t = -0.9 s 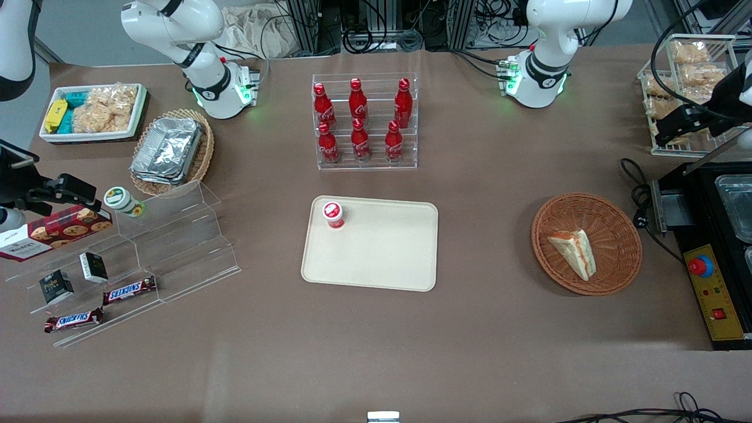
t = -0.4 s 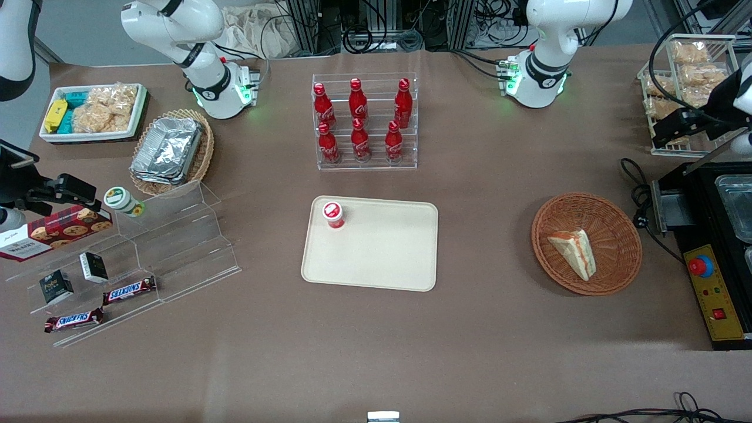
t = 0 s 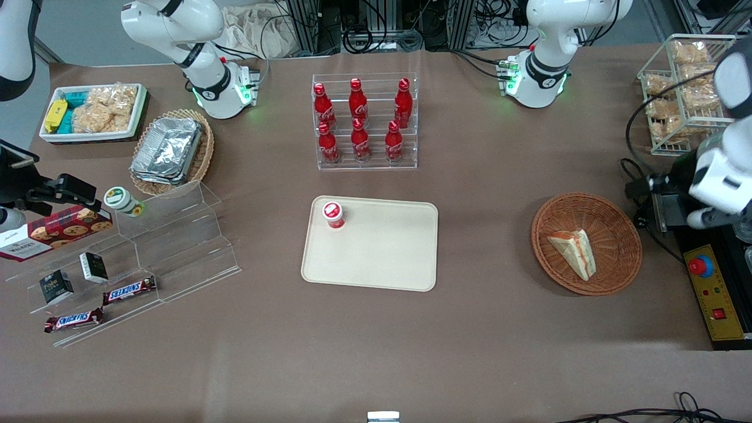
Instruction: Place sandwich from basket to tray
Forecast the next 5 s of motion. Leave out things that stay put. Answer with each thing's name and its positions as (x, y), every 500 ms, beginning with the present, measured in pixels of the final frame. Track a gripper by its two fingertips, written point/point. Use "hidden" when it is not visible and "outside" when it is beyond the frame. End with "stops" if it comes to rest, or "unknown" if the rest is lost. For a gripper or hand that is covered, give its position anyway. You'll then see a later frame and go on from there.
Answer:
wrapped triangular sandwich: (573, 253) (573, 253) (573, 253) (573, 253) (585, 243) (535, 209) (485, 175) hidden hidden hidden hidden
gripper: (629, 201)/(669, 192) (592, 245)/(623, 232) (574, 263)/(600, 248) (576, 262)/(588, 254) (590, 250)/(595, 248) (590, 190)/(598, 188) (483, 157)/(490, 155) (419, 216)/(425, 214) (411, 242)/(416, 240) (408, 249)/(415, 247) (406, 264)/(434, 251)

